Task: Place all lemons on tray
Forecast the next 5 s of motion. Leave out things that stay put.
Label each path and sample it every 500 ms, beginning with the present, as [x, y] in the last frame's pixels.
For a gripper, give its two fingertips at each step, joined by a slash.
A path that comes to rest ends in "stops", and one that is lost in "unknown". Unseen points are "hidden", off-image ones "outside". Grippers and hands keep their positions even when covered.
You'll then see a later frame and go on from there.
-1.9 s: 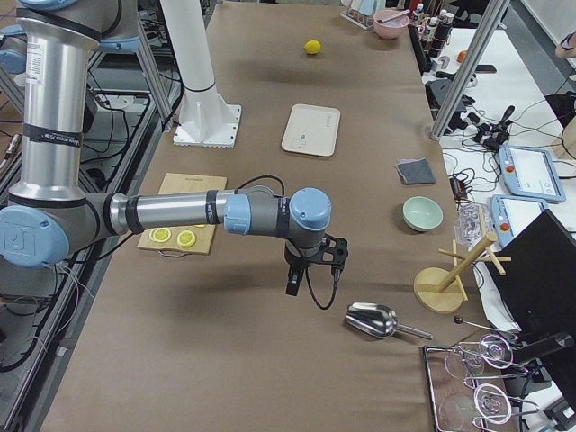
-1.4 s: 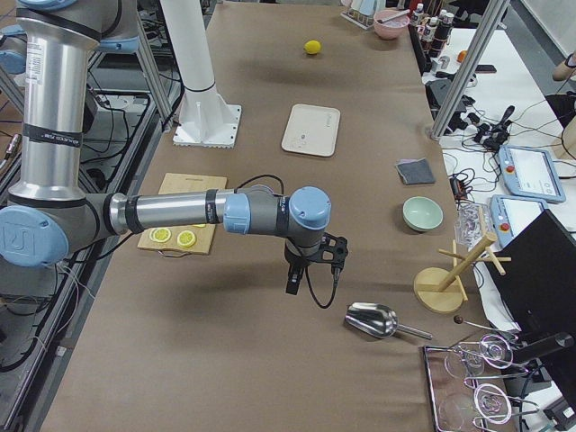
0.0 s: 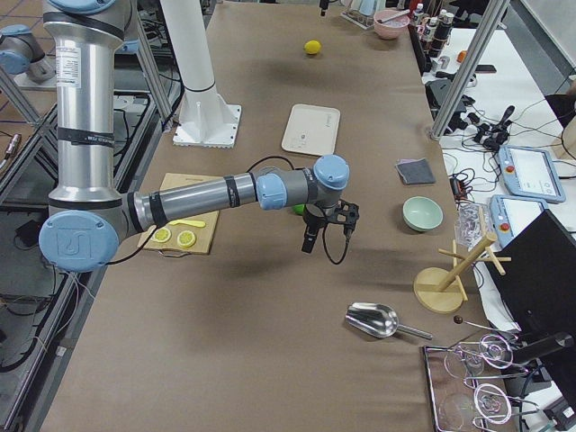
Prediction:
yellow lemon: [312, 47] [312, 47] [312, 47] [312, 47] [312, 47] [313, 47] [322, 44] [331, 42] [340, 42] [343, 54] [344, 66]
green lime: [301, 207] [301, 207] [301, 207] [301, 207] [301, 207] [301, 205] [304, 191] [306, 176] [309, 161] [316, 146] [320, 136]
left gripper: [306, 252]/[309, 241] [306, 231]/[310, 221] [305, 225]/[309, 215] [305, 221]/[308, 210] [304, 216]/[307, 206] [305, 213]/[308, 204] [308, 198]/[311, 190] [311, 183]/[314, 175] [314, 168]/[317, 160] [320, 153]/[322, 145] [323, 141]/[326, 134]
right gripper: [322, 16]/[323, 12] [318, 31]/[319, 26] [317, 40]/[318, 34] [316, 48]/[317, 41] [315, 54]/[316, 47] [315, 53]/[316, 47] [324, 51]/[326, 44] [334, 49]/[335, 42] [342, 48]/[344, 42] [346, 60]/[348, 53] [347, 72]/[349, 64]

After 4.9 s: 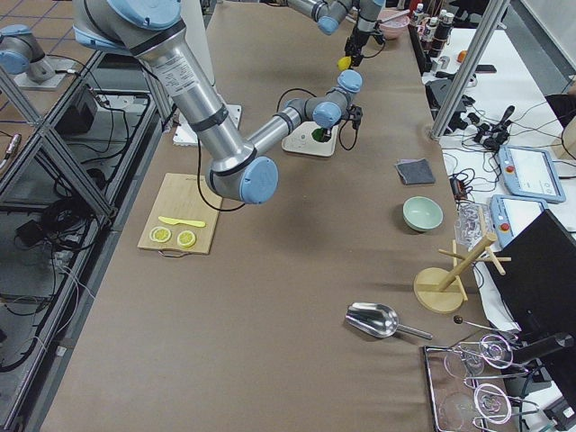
yellow lemon: [346, 63] [336, 78] [324, 93] [317, 101] [312, 108] stops
left gripper: [324, 140]/[327, 133] [322, 143]/[324, 135] [328, 148]/[331, 140] [332, 160]/[335, 151] [335, 172]/[338, 163] [330, 188]/[333, 179] [320, 205]/[323, 196] [314, 228]/[317, 218] [310, 253]/[312, 243] [305, 278]/[308, 267] [306, 287]/[309, 276]
right gripper: [349, 68]/[351, 61] [339, 83]/[341, 75] [327, 97]/[329, 90] [321, 106]/[323, 99] [316, 114]/[318, 106] [321, 105]/[322, 98] [331, 87]/[332, 81] [332, 63]/[334, 57] [331, 36]/[332, 31] [329, 11]/[330, 6] outside

